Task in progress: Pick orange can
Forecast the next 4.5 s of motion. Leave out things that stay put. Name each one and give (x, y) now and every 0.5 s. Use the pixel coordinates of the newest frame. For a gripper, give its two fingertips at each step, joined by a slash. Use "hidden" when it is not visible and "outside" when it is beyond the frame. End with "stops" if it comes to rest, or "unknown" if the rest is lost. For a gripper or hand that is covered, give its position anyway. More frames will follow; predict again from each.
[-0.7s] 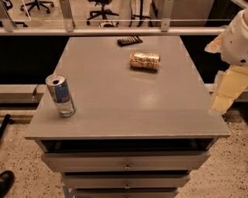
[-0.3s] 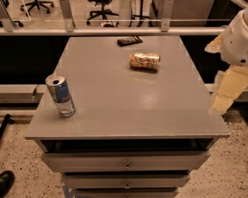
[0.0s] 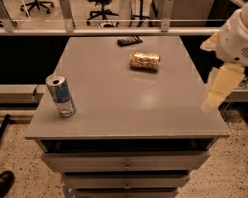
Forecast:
robot gripper: (206, 109)/(201, 47) (183, 95)/(185, 41) (169, 83)/(175, 35) (158, 73)/(167, 31) (151, 70)/(161, 32) (146, 70)/(156, 36) (142, 72)/(152, 41) (139, 71)/(147, 49) (139, 68)/(145, 51) (139, 67)/(145, 51)

